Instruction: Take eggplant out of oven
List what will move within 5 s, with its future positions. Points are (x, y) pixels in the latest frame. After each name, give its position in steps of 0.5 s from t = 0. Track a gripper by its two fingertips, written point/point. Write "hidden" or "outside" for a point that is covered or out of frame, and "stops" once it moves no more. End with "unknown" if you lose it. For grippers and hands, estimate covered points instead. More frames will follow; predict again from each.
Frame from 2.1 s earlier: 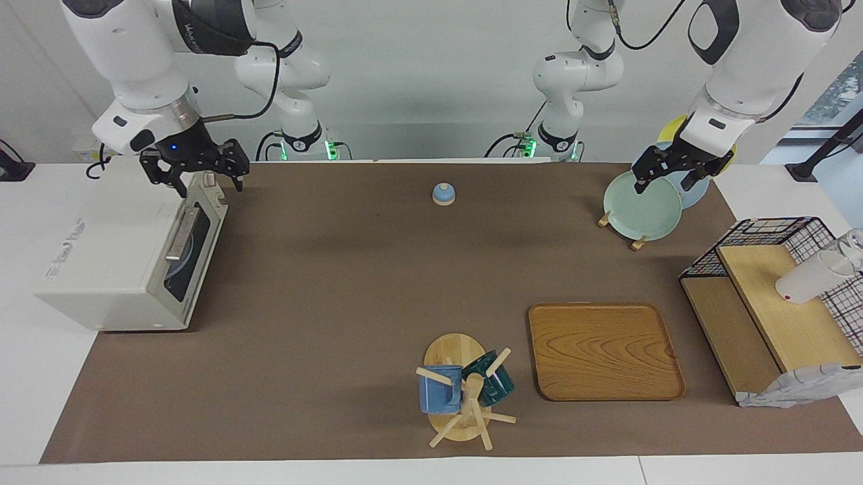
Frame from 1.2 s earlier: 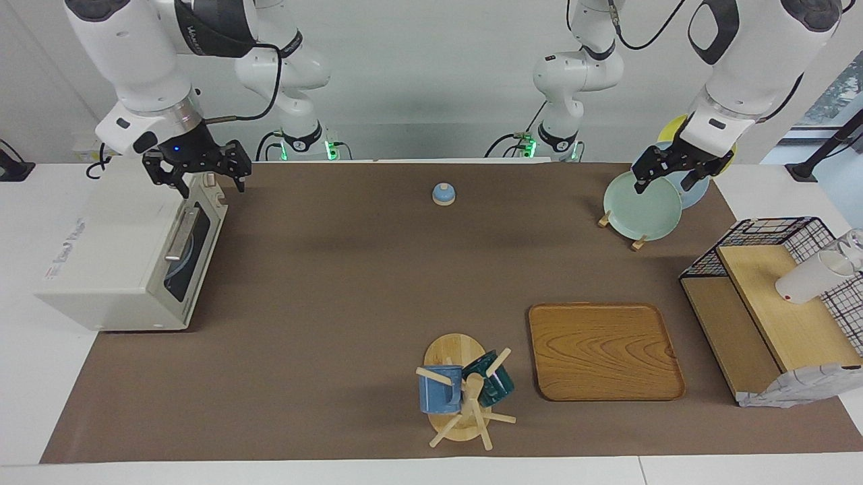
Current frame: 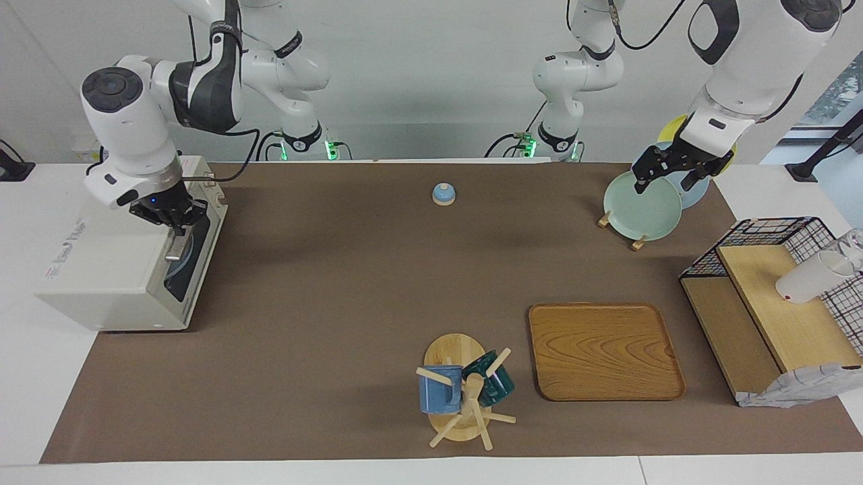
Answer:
oven door with glass window: (190, 255) (190, 255) (191, 255) (204, 257) (223, 263) (230, 267) stops
robot's right gripper: (181, 231)/(181, 231) (183, 236)/(183, 236) (188, 237)/(189, 237) (225, 246)/(225, 246) (253, 263)/(253, 263) (268, 276)/(268, 276) (274, 281)/(274, 281) (304, 277)/(305, 277) (263, 255)/(284, 258) (217, 250)/(236, 252) (226, 259)/(241, 261)

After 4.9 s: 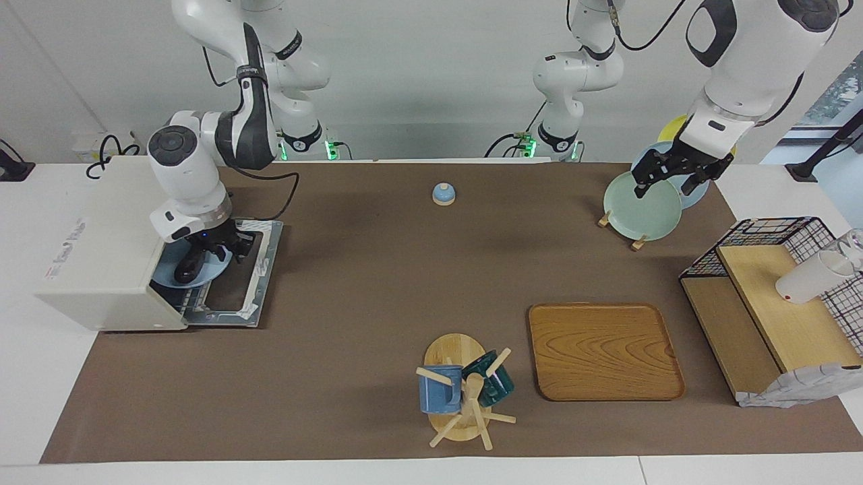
light blue plate: (191, 253) (191, 253) (191, 259) (209, 262) (284, 248) (334, 241) (411, 250) (450, 258) (458, 263) stops
dark purple eggplant: (194, 252) (194, 252) (194, 259) (214, 261) (287, 245) (336, 238) (406, 248) (449, 257) (469, 263) stops
robot's left gripper: (642, 194)/(686, 190) (641, 197)/(685, 194) (640, 198)/(683, 194) (639, 198)/(683, 195) (639, 202)/(682, 199) (639, 205)/(682, 202) (640, 208)/(683, 205) (639, 210)/(682, 207) (635, 213)/(677, 211) (546, 254)/(587, 255) (464, 262)/(501, 266)
robot's right gripper: (223, 258)/(240, 259) (226, 259)/(242, 260) (231, 256)/(233, 256) (271, 251)/(272, 251) (338, 236)/(339, 237) (403, 229)/(404, 229) (472, 244)/(473, 244) (490, 251)/(493, 251) (481, 250)/(498, 250) (392, 242)/(408, 243) (328, 268)/(329, 268)

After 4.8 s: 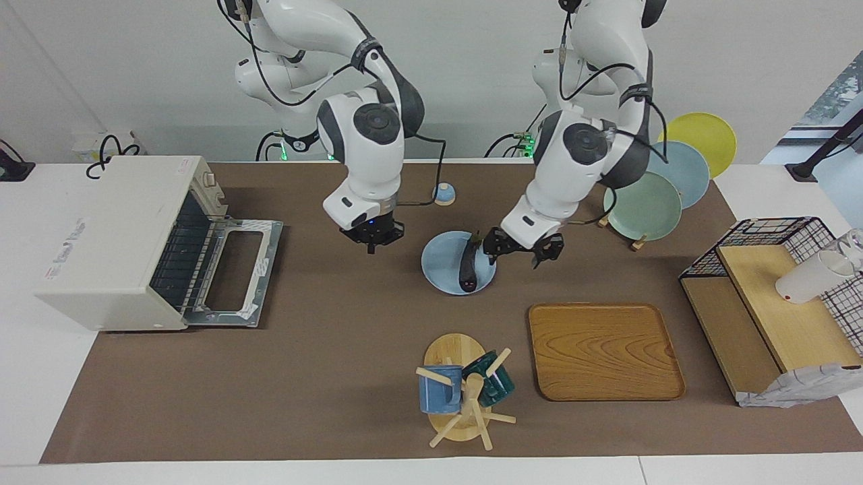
oven door with glass window: (235, 272) (235, 272) (235, 272) (235, 272) (224, 264) (209, 257) (202, 255) (198, 255) (194, 255) stops
dark purple eggplant: (469, 263) (469, 263) (468, 263) (467, 264) (469, 268) (482, 271) (563, 307) (626, 345) (618, 361) stops
robot's left gripper: (483, 264)/(522, 267) (450, 260)/(485, 263) (446, 260)/(478, 263) (448, 259)/(472, 262) (459, 263)/(469, 264) (514, 274)/(525, 273) (610, 314)/(621, 313) (613, 351)/(624, 349) (601, 352)/(625, 349) (610, 341)/(648, 336) (639, 252)/(682, 246)
robot's right gripper: (359, 255)/(361, 255) (312, 267)/(313, 267) (288, 267)/(289, 267) (275, 268)/(277, 268) (262, 261)/(264, 261) (199, 241)/(202, 241) (198, 205)/(204, 205) (229, 241)/(235, 240) (209, 240)/(216, 240) (200, 228)/(210, 227) (205, 203)/(239, 198)

